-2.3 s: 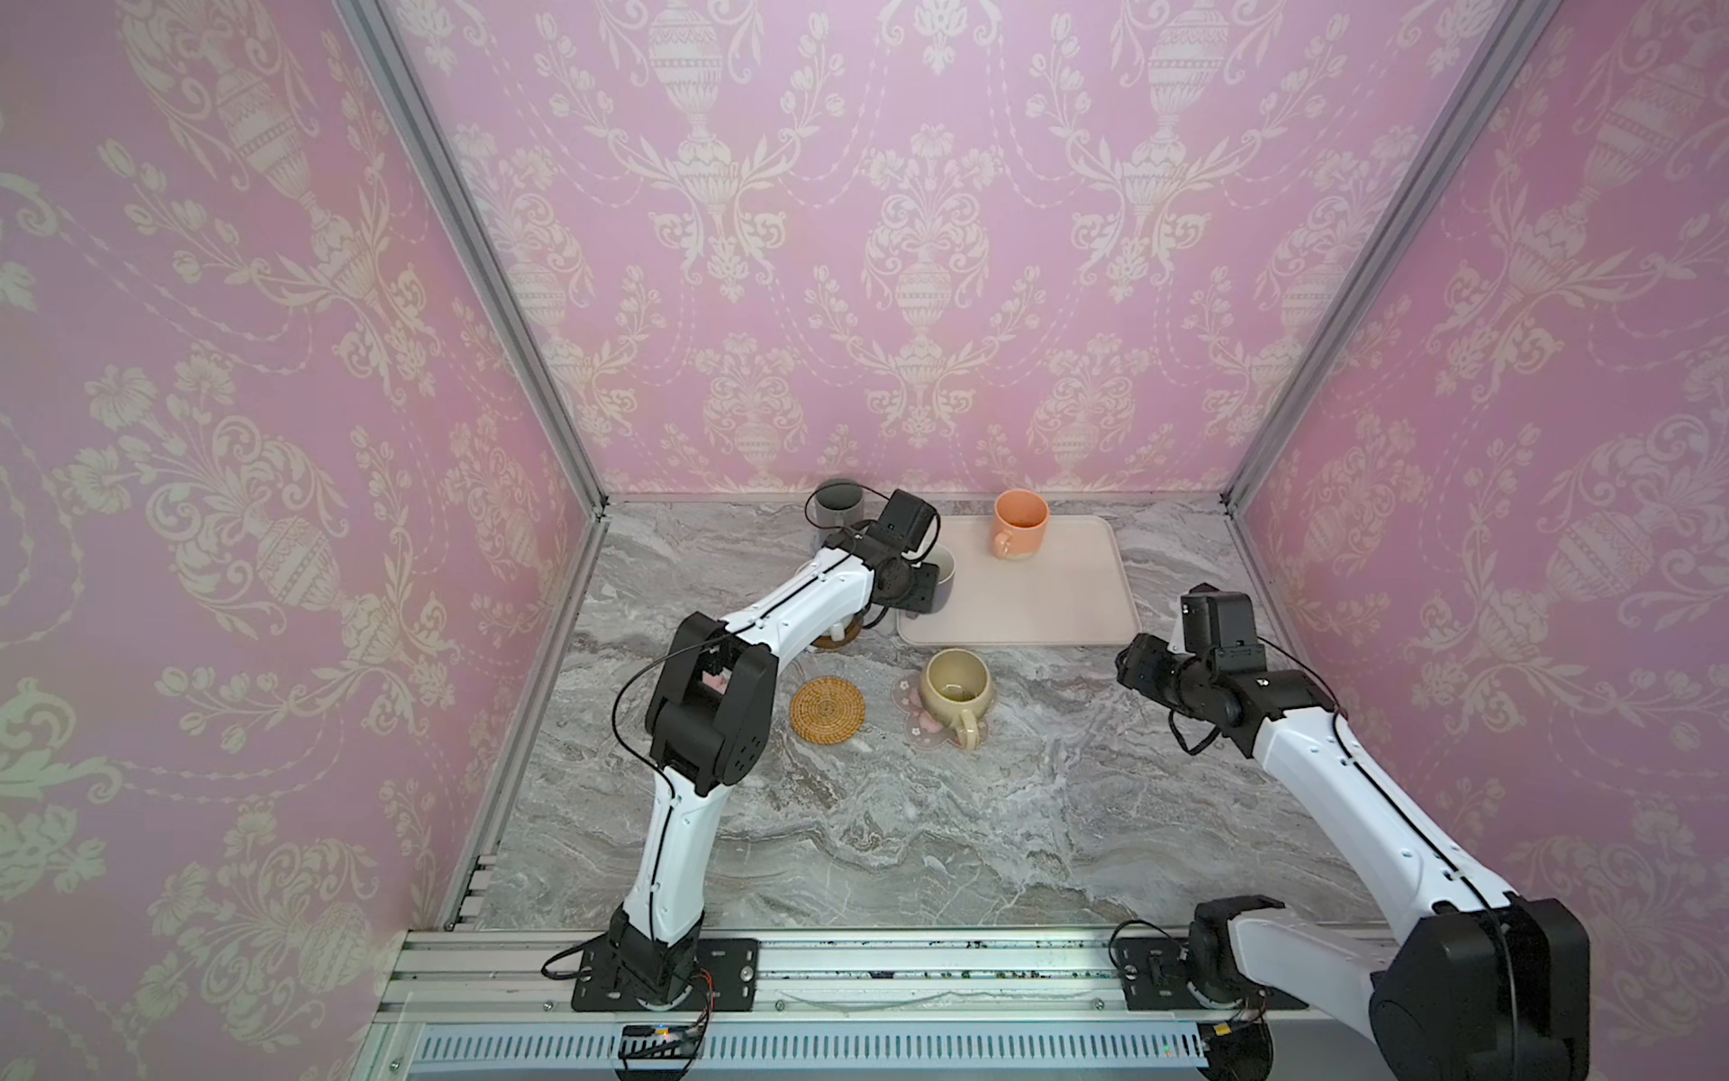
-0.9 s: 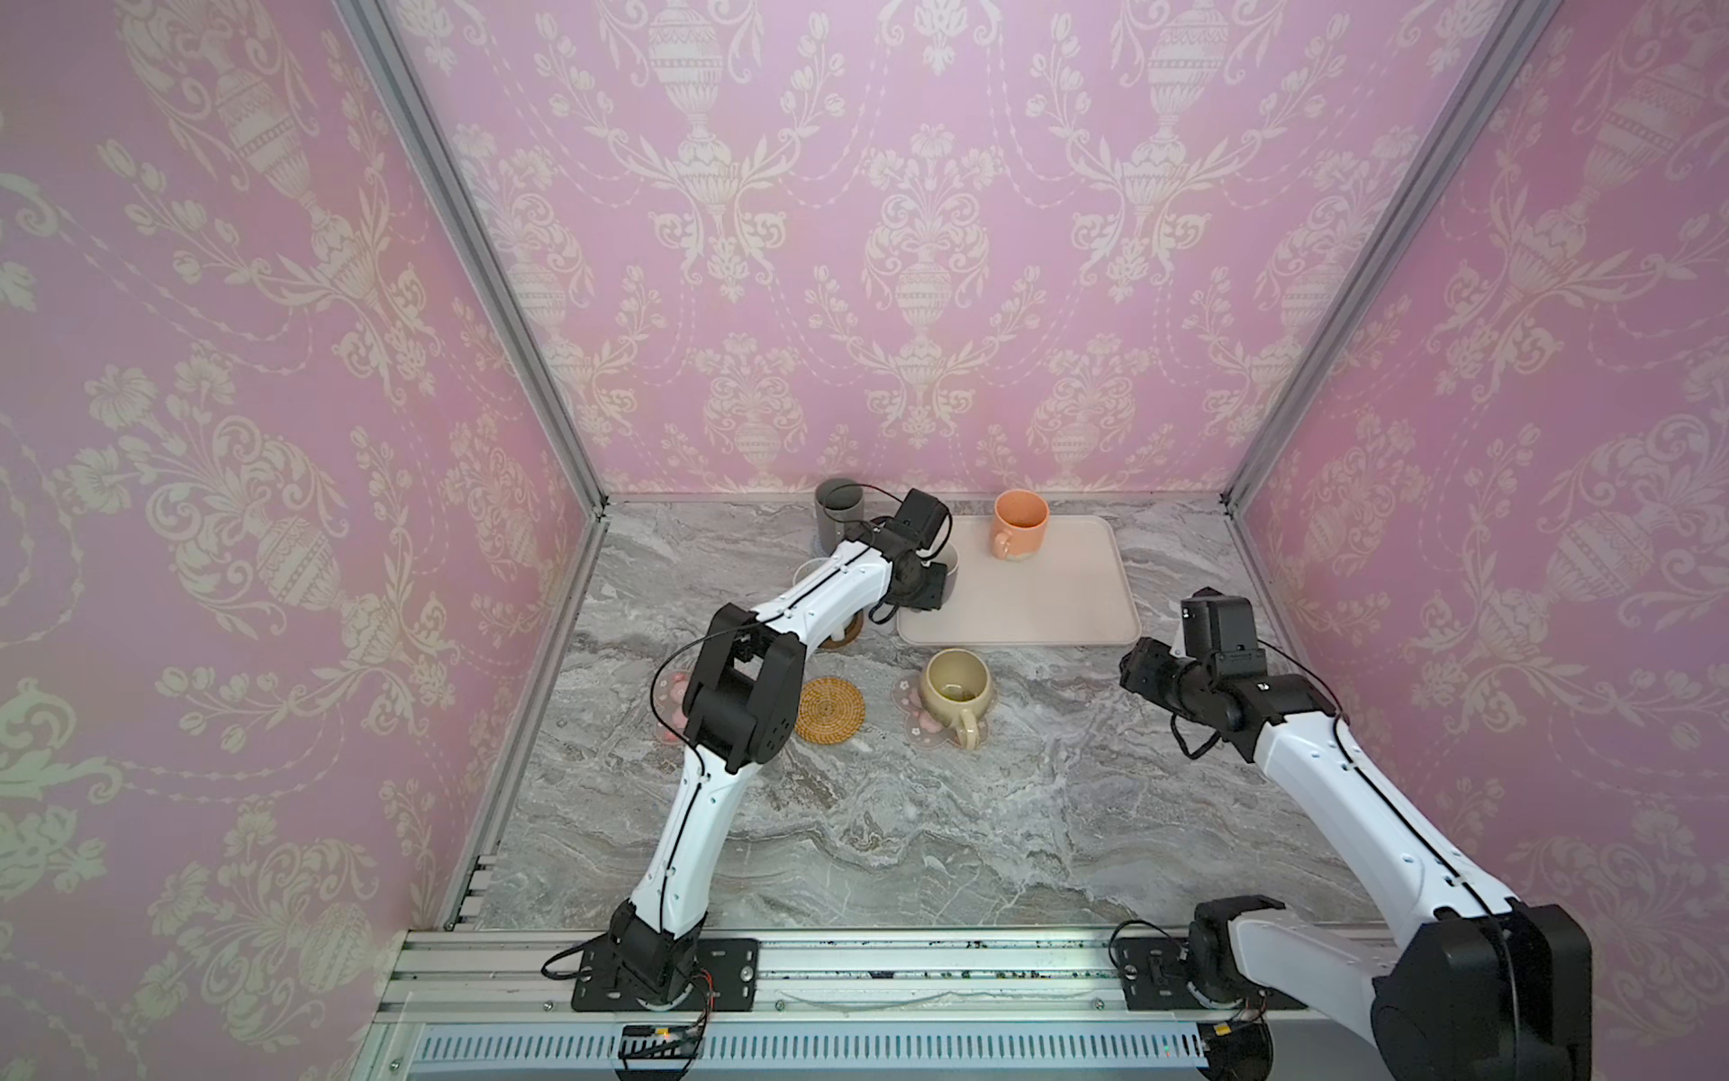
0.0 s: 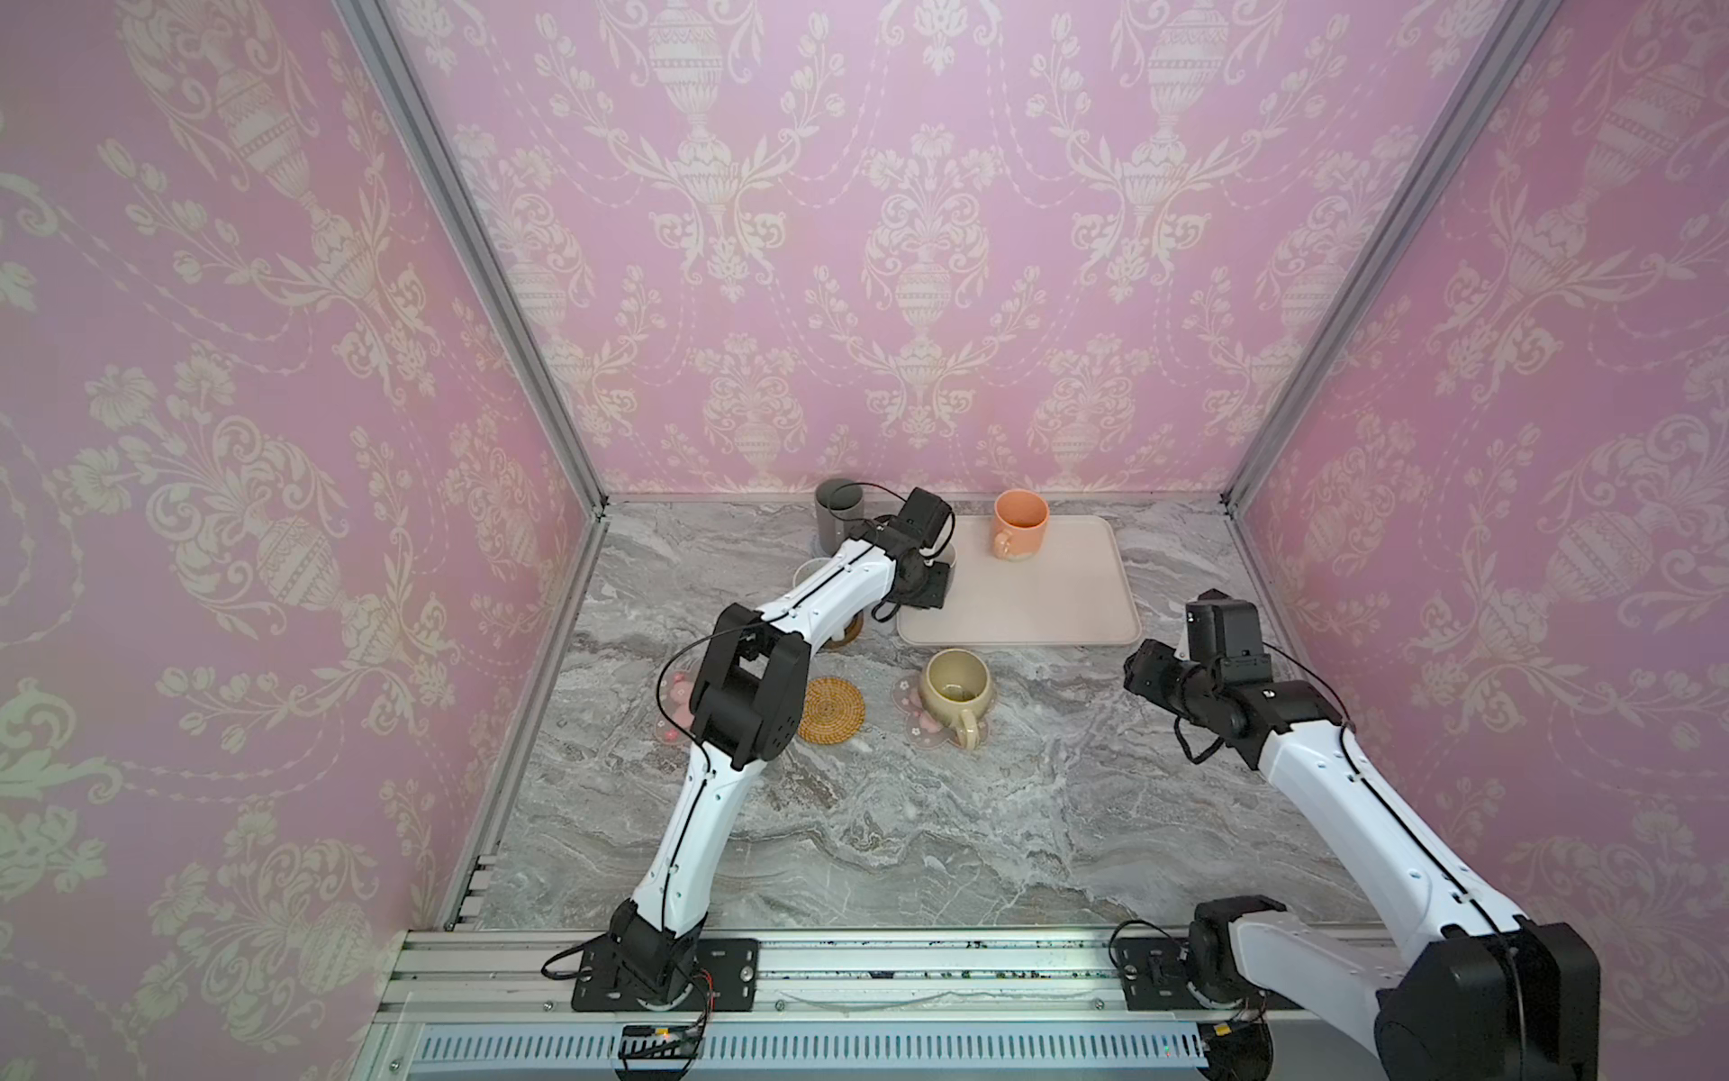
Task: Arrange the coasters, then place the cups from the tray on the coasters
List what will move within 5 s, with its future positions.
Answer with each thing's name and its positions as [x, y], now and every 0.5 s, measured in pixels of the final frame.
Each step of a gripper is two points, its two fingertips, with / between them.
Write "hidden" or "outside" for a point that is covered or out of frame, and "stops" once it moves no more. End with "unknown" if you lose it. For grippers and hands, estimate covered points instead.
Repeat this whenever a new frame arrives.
lavender mug: [929, 581] [929, 581] [929, 581] [929, 581] [929, 581] [940, 583] [937, 557] [884, 541] [762, 549] [724, 595] [696, 638]
robot's left gripper: [917, 592]/[925, 593] [915, 597]/[923, 598] [915, 614]/[925, 616] [909, 615]/[926, 619] [914, 611]/[922, 613] [925, 609]/[933, 612] [926, 565]/[935, 568] [869, 577]/[879, 579] [751, 586]/[761, 586] [719, 637]/[729, 636] [695, 670]/[705, 668]
robot's right gripper: [1128, 662]/[1163, 679] [1127, 663]/[1162, 680] [1125, 666]/[1160, 682] [1124, 667]/[1159, 684] [1124, 669]/[1159, 685] [1126, 671]/[1161, 687] [1126, 670]/[1161, 687] [1123, 672]/[1158, 688] [1111, 669]/[1144, 685] [1105, 662]/[1137, 677] [1094, 661]/[1125, 676]

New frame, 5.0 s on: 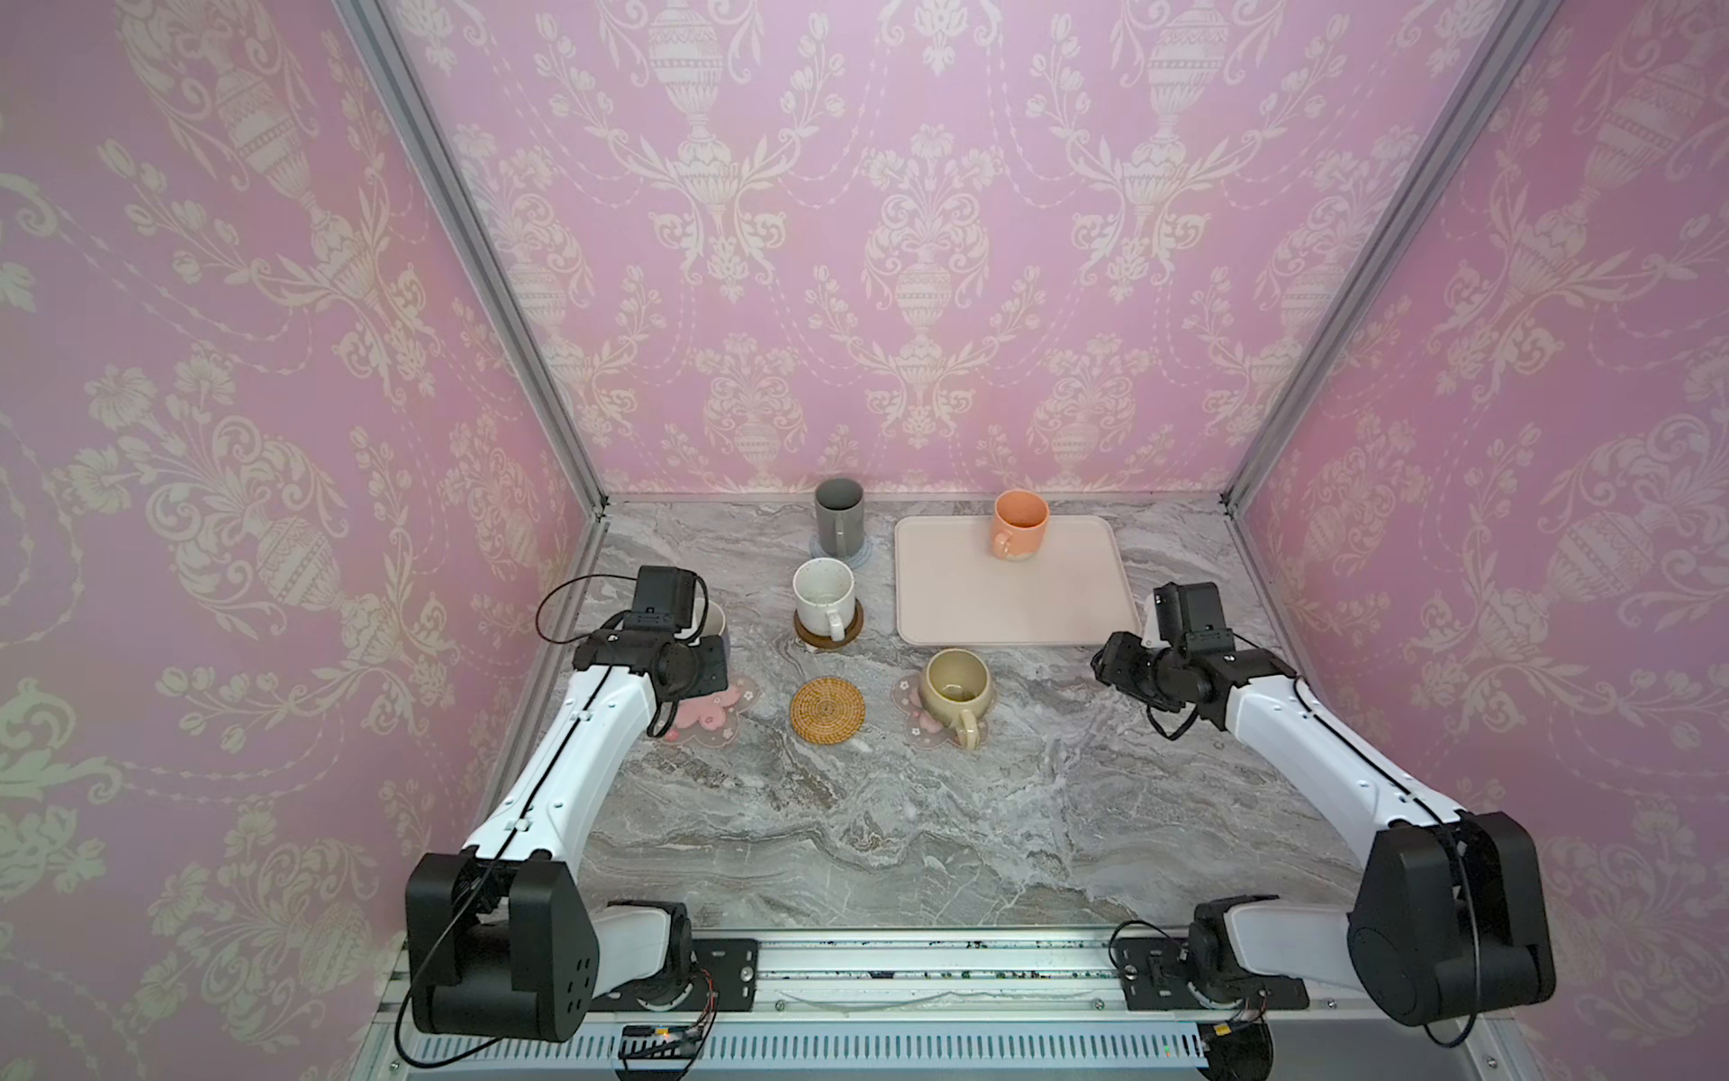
lavender mug: [694, 640] [690, 668] [689, 678] stops
robot's left gripper: [695, 673]/[705, 672] [695, 698]/[705, 696] [689, 706]/[699, 705] [689, 704]/[699, 702] [692, 707]/[702, 706] [690, 713]/[701, 711] [685, 733]/[703, 730] [679, 738]/[695, 735] [664, 710]/[689, 705] [652, 677]/[679, 671] [671, 642]/[697, 635]
robot's right gripper: [1094, 661]/[1125, 676] [1092, 657]/[1123, 672] [1090, 654]/[1121, 668] [1088, 653]/[1118, 667] [1087, 661]/[1118, 675] [1088, 662]/[1119, 676] [1089, 664]/[1121, 678] [1089, 665]/[1121, 679] [1091, 665]/[1123, 680] [1082, 653]/[1114, 667] [1039, 610]/[1070, 620]

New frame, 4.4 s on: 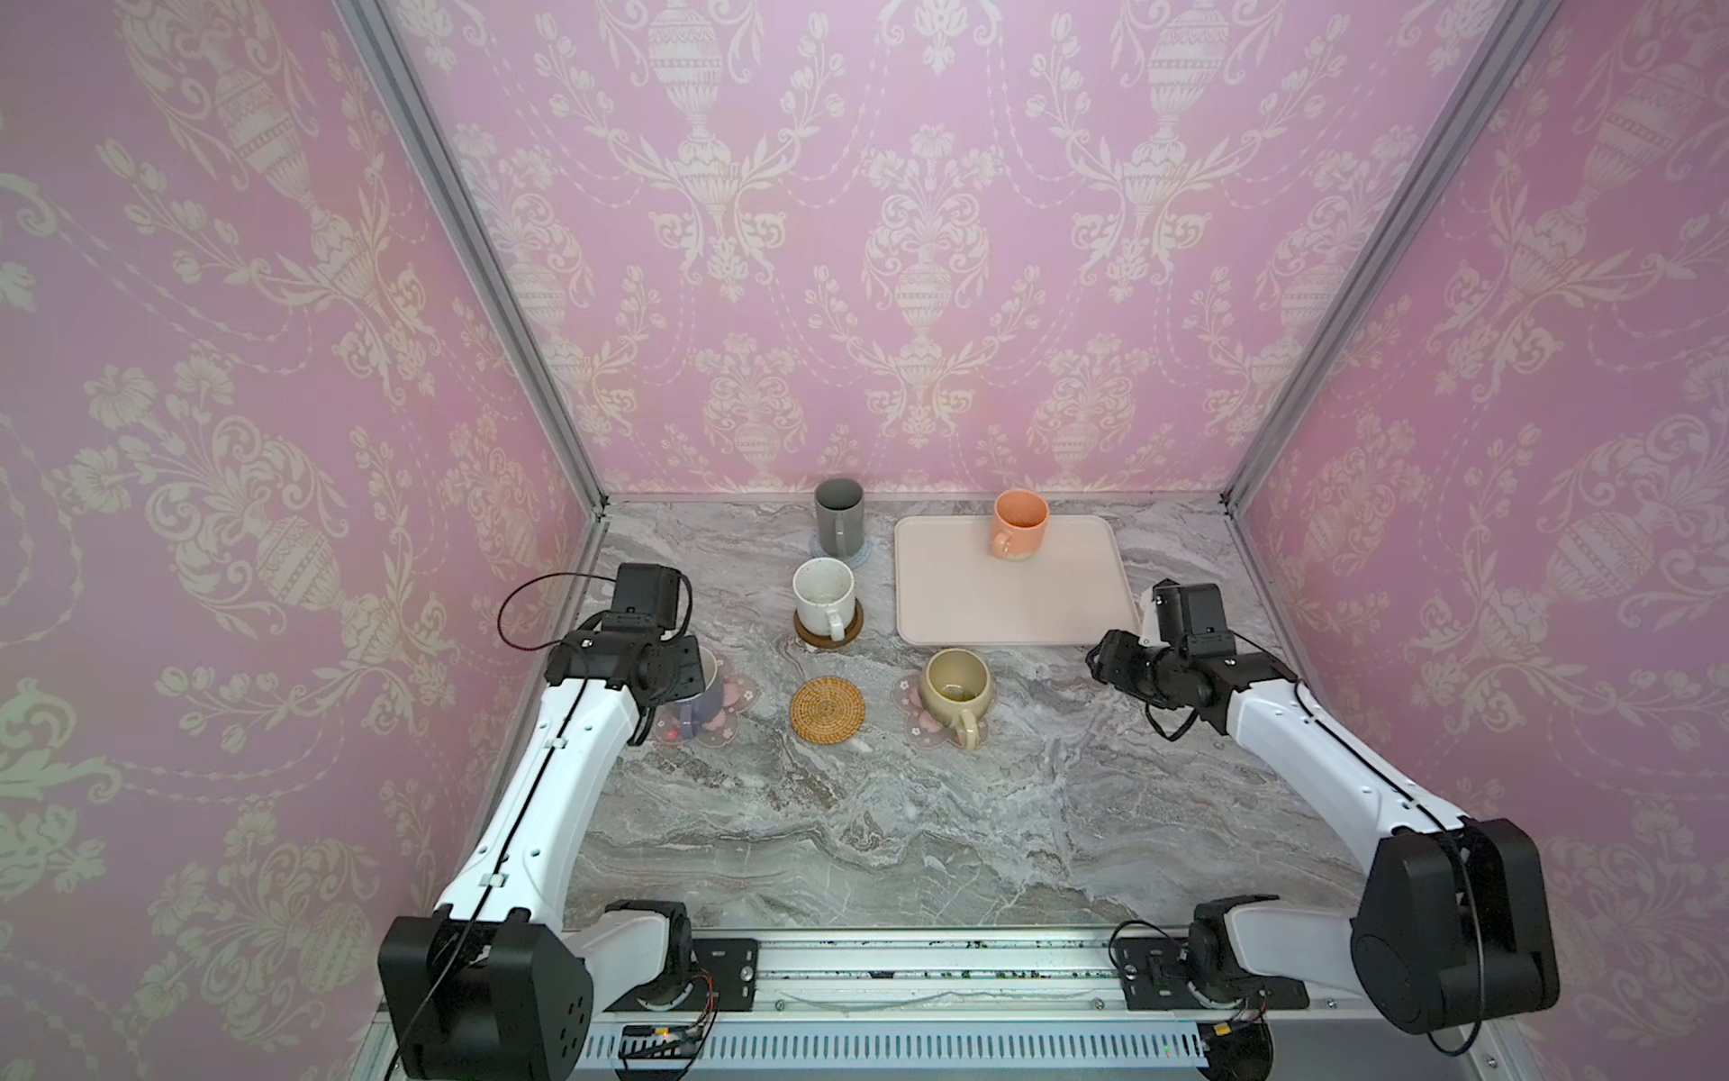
robot's left gripper: [651, 680]/[678, 675] [667, 651]/[693, 644] [684, 625]/[709, 618] [694, 620]/[718, 614] [704, 608]/[727, 603] [713, 604]/[735, 598] [717, 600]/[738, 594] stops
robot's right gripper: [1088, 657]/[1120, 672] [1046, 621]/[1078, 632] [1014, 571]/[1046, 578] [994, 548]/[1024, 554] [986, 541]/[1015, 547] [996, 543]/[1024, 548] [1022, 564]/[1050, 569] [1036, 549]/[1061, 555] [1034, 539]/[1058, 544] [1031, 546]/[1052, 550] [1031, 550]/[1047, 553]

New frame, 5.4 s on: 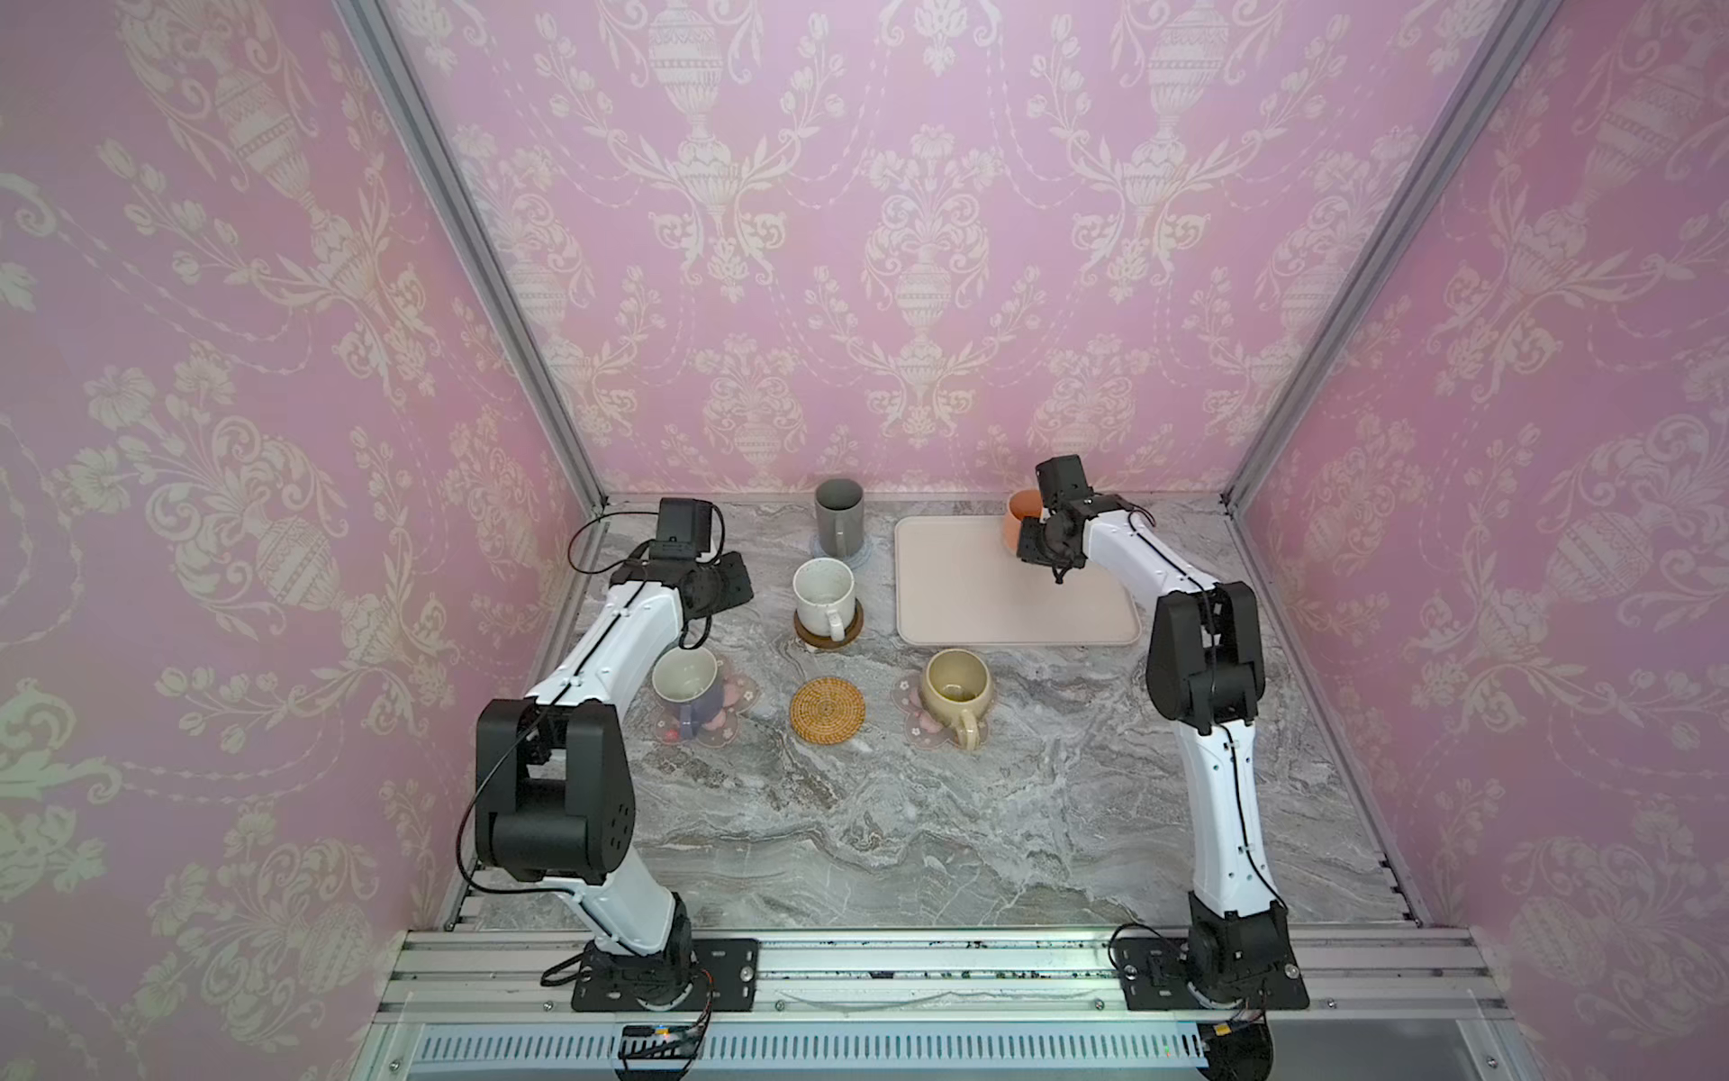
orange mug: [1032, 524] [1035, 522] [1043, 519] [1042, 550] [1041, 582] [1039, 595] [1038, 595] [1040, 594] [1040, 592] [1040, 594] [1049, 571]
robot's right gripper: [1030, 549]/[1048, 552] [1032, 547]/[1047, 549] [1037, 545]/[1046, 546] [1043, 579]/[1052, 580] [1039, 642]/[1059, 643] [1037, 626]/[1059, 627] [1041, 620]/[1056, 621] [1043, 619]/[1053, 619] [1040, 617]/[1050, 617] [1041, 619]/[1052, 619] [1053, 598]/[1063, 599]

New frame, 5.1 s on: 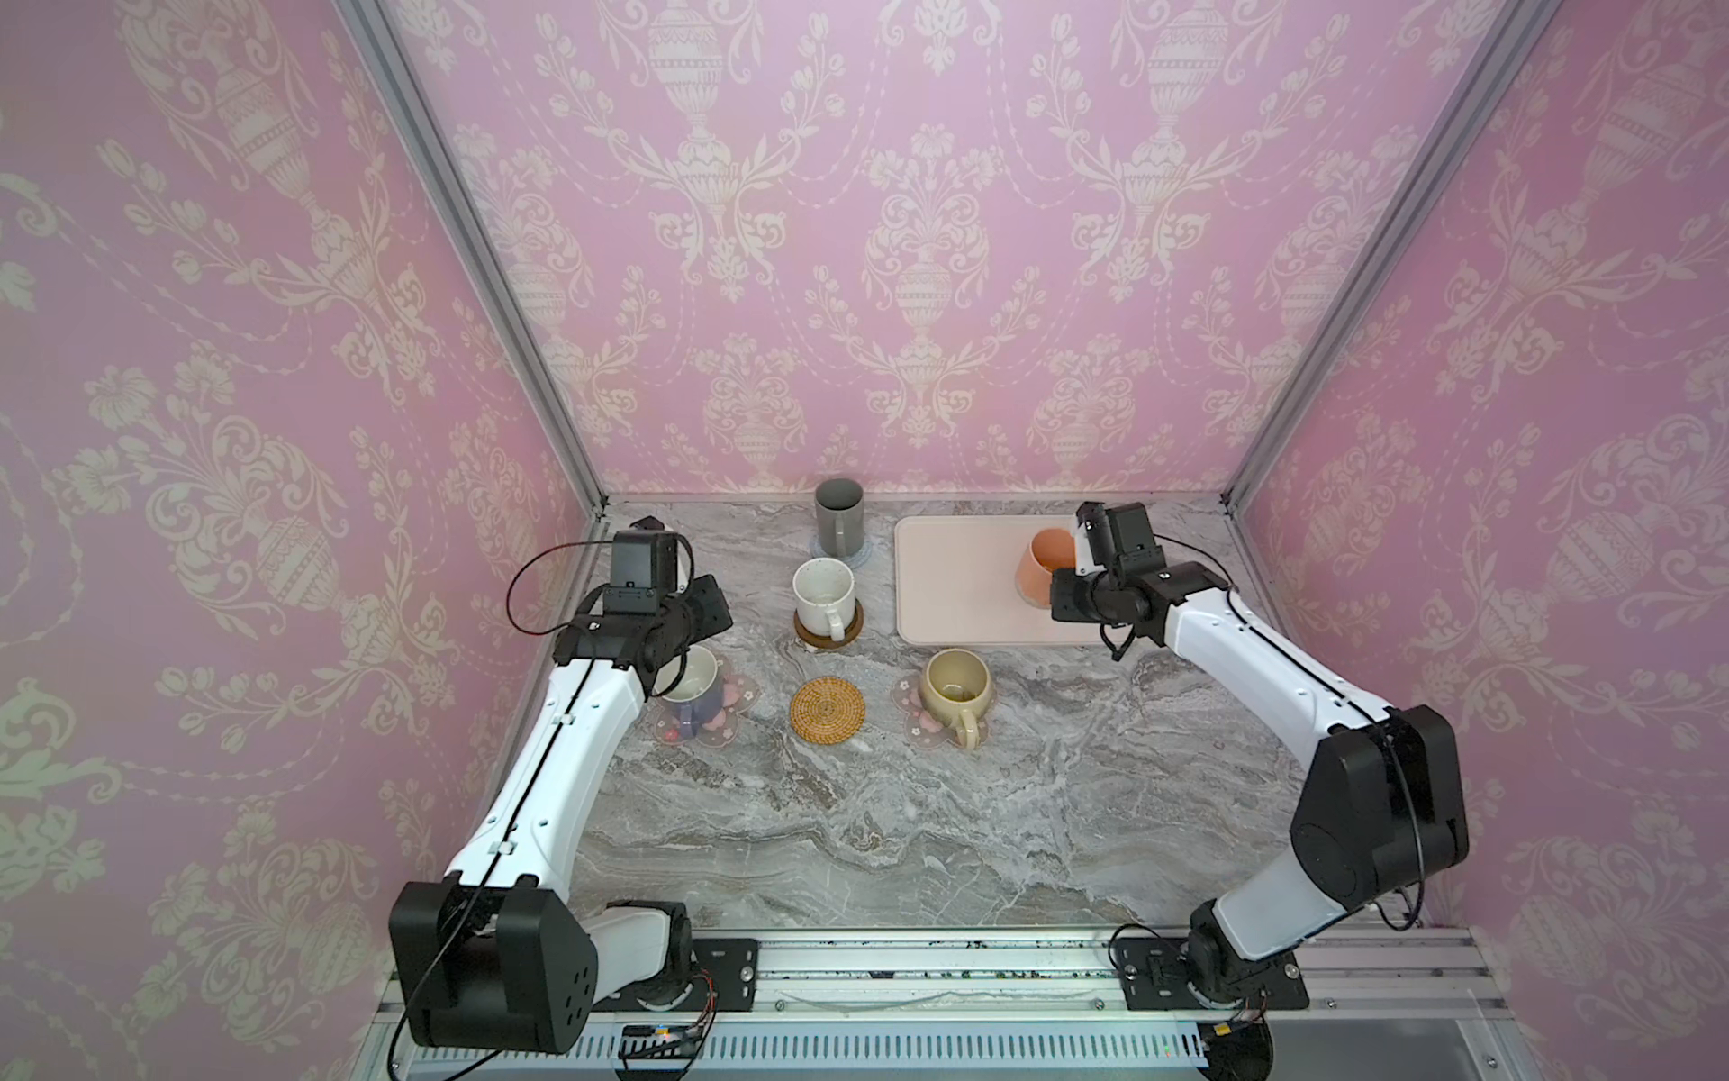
orange mug: [1051, 565] [993, 582] [935, 600] [864, 662] [843, 678] [829, 692] [824, 697] [822, 699] [821, 700] hidden hidden
robot's left gripper: [697, 610]/[722, 600] [696, 620]/[721, 610] [695, 631]/[721, 621] [697, 647]/[723, 636] [701, 656]/[727, 645] [712, 659]/[738, 649] stops
robot's right gripper: [1055, 593]/[1066, 594] [1022, 606]/[1033, 605] [951, 630]/[963, 628] [879, 692]/[891, 689] [852, 706]/[864, 704] [838, 709]/[850, 708] [836, 709]/[848, 708] [832, 708]/[844, 706] stops

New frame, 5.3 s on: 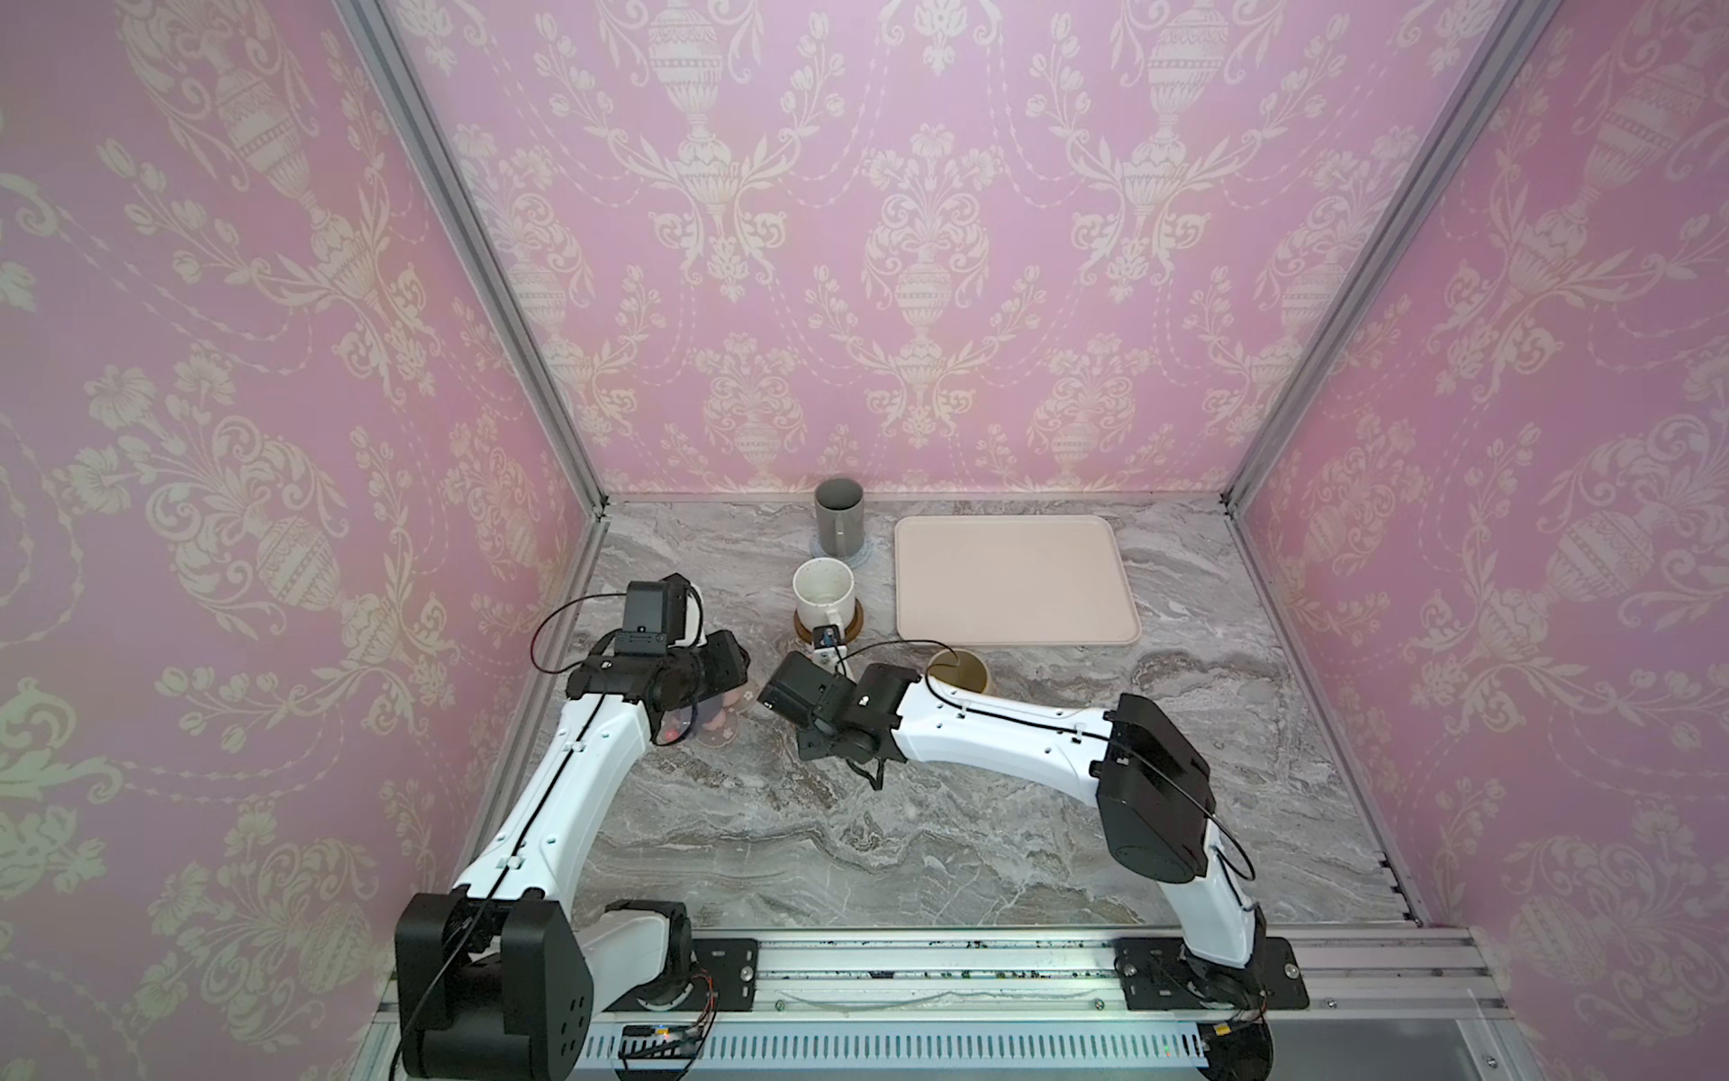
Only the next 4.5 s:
robot's left gripper: [722, 670]/[748, 659] [722, 677]/[748, 667] [724, 681]/[750, 670] [721, 671]/[747, 660] [726, 624]/[754, 615] [688, 590]/[718, 580] [678, 623]/[715, 616] [682, 620]/[723, 615] [670, 578]/[715, 575] [639, 600]/[682, 591]
robot's right gripper: [819, 722]/[839, 718] [814, 726]/[833, 722] [823, 721]/[843, 717] [903, 664]/[925, 663] [1030, 604]/[1056, 608] [1108, 598]/[1137, 603] [1135, 606]/[1176, 615] [1125, 608]/[1171, 618] [1123, 607]/[1171, 616] [1115, 628]/[1174, 637]

